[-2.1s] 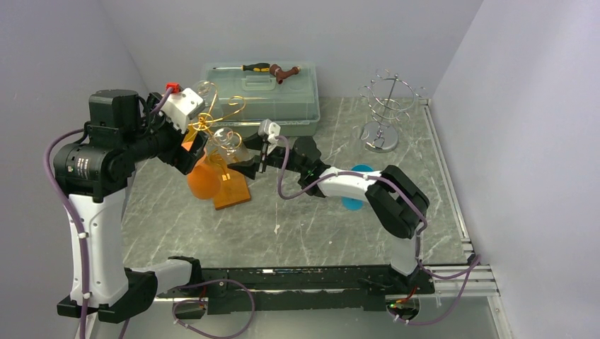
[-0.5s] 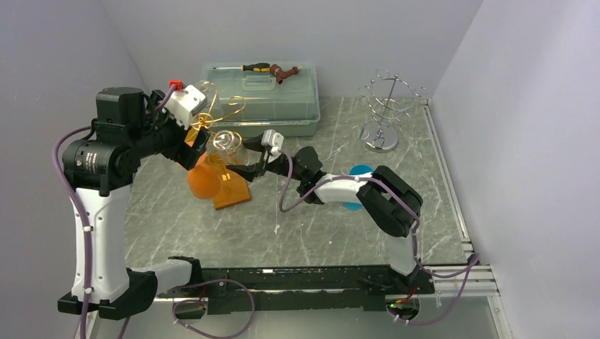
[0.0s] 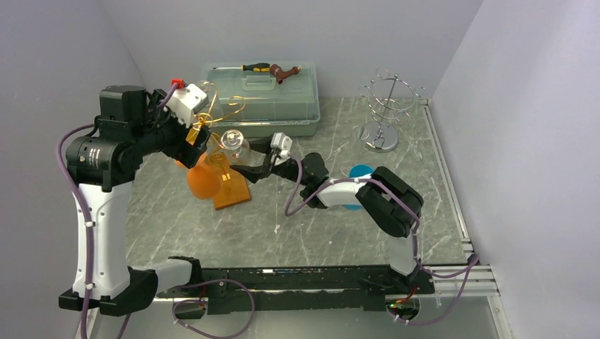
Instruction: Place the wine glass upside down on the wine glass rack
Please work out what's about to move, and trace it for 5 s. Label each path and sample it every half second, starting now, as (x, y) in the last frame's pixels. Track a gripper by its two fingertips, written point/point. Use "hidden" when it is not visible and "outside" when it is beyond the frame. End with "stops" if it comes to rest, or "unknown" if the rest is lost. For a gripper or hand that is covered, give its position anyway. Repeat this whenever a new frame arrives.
chrome wire glass rack: (386, 112) (386, 112) (386, 112) (386, 112) (386, 112) (386, 112) (386, 112) (386, 112) (385, 114) (382, 117) (372, 124)
robot's right gripper: (231, 164)/(239, 144) (233, 164)/(241, 145) (242, 171)/(254, 146) (296, 109)/(323, 99) (347, 115)/(372, 113) (350, 126)/(366, 125) (373, 80)/(389, 82) (367, 93)/(381, 94) (367, 91)/(376, 92) (366, 93)/(367, 93) (354, 105)/(355, 105)

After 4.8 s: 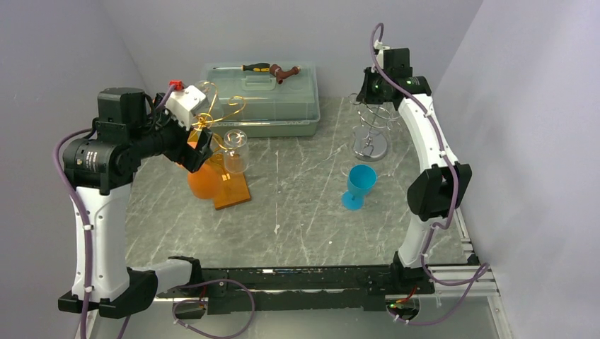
chrome wire glass rack: (375, 123) (367, 126) (358, 129) stops
tall clear flute glass: (343, 160) (343, 160) (343, 160) (343, 160) (343, 160) (343, 160) (343, 160) (340, 159) (327, 153) (297, 135) (293, 120)
robot's left gripper: (185, 130)/(212, 152) (185, 131)/(212, 154) (185, 133)/(212, 155) (185, 133)/(212, 155) (185, 133)/(212, 155) (184, 134)/(211, 157) (185, 134)/(211, 157) (186, 137)/(212, 160) (199, 144)/(222, 167) (223, 151)/(240, 171) (239, 137)/(254, 153)
robot's right gripper: (359, 99)/(360, 99) (335, 116)/(343, 114) (338, 107)/(361, 101) (332, 150)/(350, 143) (333, 141)/(347, 136) (336, 147)/(347, 143) (339, 146)/(339, 146) (344, 146)/(345, 146) (314, 152)/(315, 151) (310, 120)/(310, 120) (318, 108)/(319, 108)

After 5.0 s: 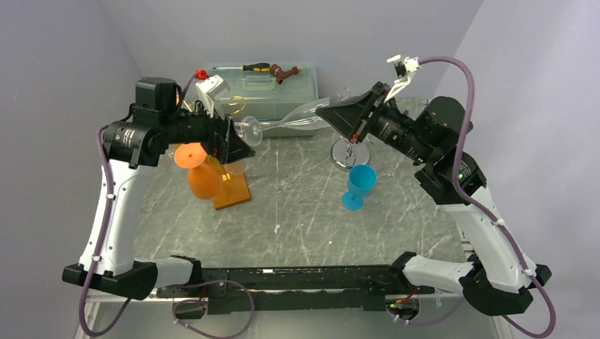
tall clear flute glass: (292, 119) (289, 119) (286, 121) (285, 123) (283, 126) (273, 151) (261, 178) (253, 188) (247, 194) stops
robot's left gripper: (239, 136)/(255, 152) (246, 128)/(252, 134) (244, 121)/(245, 121) (243, 111)/(244, 111) (235, 101)/(236, 102) (223, 113)/(224, 115) (229, 137)/(230, 139) (231, 145)/(231, 146) (231, 156)/(231, 157) (230, 165)/(230, 166) (232, 165)/(232, 166)
robot's right gripper: (318, 108)/(319, 107) (312, 110)/(312, 110) (309, 122)/(309, 121) (307, 132)/(311, 126) (312, 144)/(324, 130) (305, 148)/(322, 134) (268, 175)/(283, 153) (258, 192)/(273, 164) (255, 200)/(272, 170) (253, 209)/(268, 177) (250, 220)/(263, 190)

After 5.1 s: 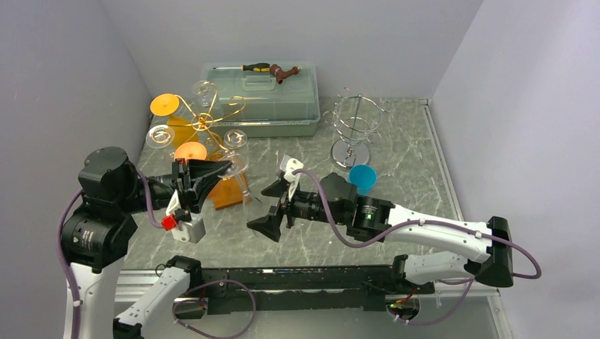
tall clear flute glass: (248, 193) (255, 182) (263, 170) (291, 156) (309, 149) (312, 145) (315, 142) (321, 142) (322, 141) (322, 141) (320, 148)
robot's left gripper: (231, 165)/(232, 166) (232, 160)/(232, 163) (225, 145)/(233, 186) (202, 155)/(220, 194) (201, 162)/(220, 199) stops
robot's right gripper: (248, 222)/(261, 192) (251, 215)/(261, 196) (265, 196)/(279, 183) (290, 174)/(306, 168) (302, 168)/(318, 164) (303, 166)/(319, 165) (302, 157)/(318, 157) (306, 156)/(322, 157) stops

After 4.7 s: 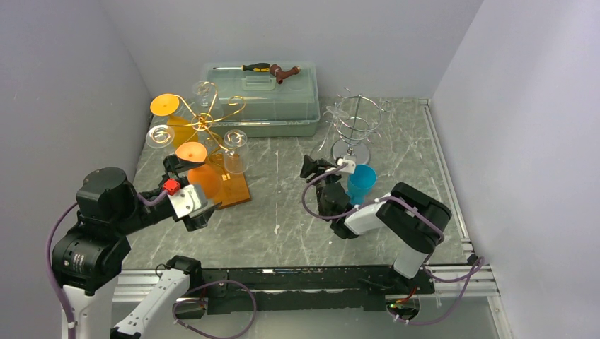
tall clear flute glass: (322, 143) (318, 151) (307, 158) (287, 163) (276, 165) (274, 167) (276, 171) (280, 178) (284, 187) (276, 197) (269, 207)
robot's left gripper: (205, 164)/(222, 200) (205, 163)/(222, 200) (205, 163)/(222, 200) (205, 164)/(221, 201) (203, 168)/(220, 205) (203, 168)/(220, 205) (205, 169)/(221, 206) (211, 179)/(225, 218) (218, 176)/(229, 217) (225, 177)/(233, 217) (228, 191)/(231, 228)
robot's right gripper: (306, 155)/(321, 158) (306, 156)/(321, 160) (306, 156)/(318, 158) (289, 149)/(310, 152) (270, 180)/(289, 177) (265, 185)/(279, 182) (284, 191)/(285, 191) (292, 191)/(292, 191) (299, 203)/(299, 202) (298, 212)/(298, 211) (292, 216)/(292, 215)

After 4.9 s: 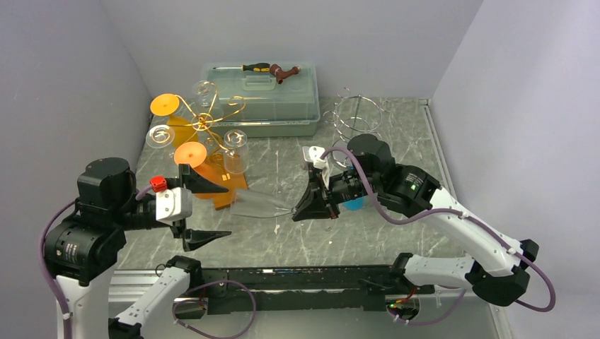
tall clear flute glass: (269, 206) (269, 215) (269, 224) (265, 222) (256, 217) (251, 212) (244, 193) (235, 135) (227, 97) (222, 90) (219, 91)
robot's left gripper: (228, 190)/(231, 230) (224, 193)/(227, 232) (228, 196)/(228, 233) (237, 196)/(235, 221) (241, 201)/(240, 212) (233, 204)/(234, 207) (228, 192)/(229, 195) (212, 151)/(213, 153) (191, 111)/(194, 112) (184, 113)/(186, 114) (183, 114)/(186, 115)
robot's right gripper: (293, 216)/(293, 214) (295, 221)/(295, 220) (300, 228)/(300, 226) (292, 224)/(291, 222) (279, 219)/(279, 218) (271, 214)/(268, 205) (273, 201)/(267, 167) (289, 181)/(288, 136) (238, 141)/(237, 109) (208, 133)/(194, 101) (193, 117)/(187, 102)

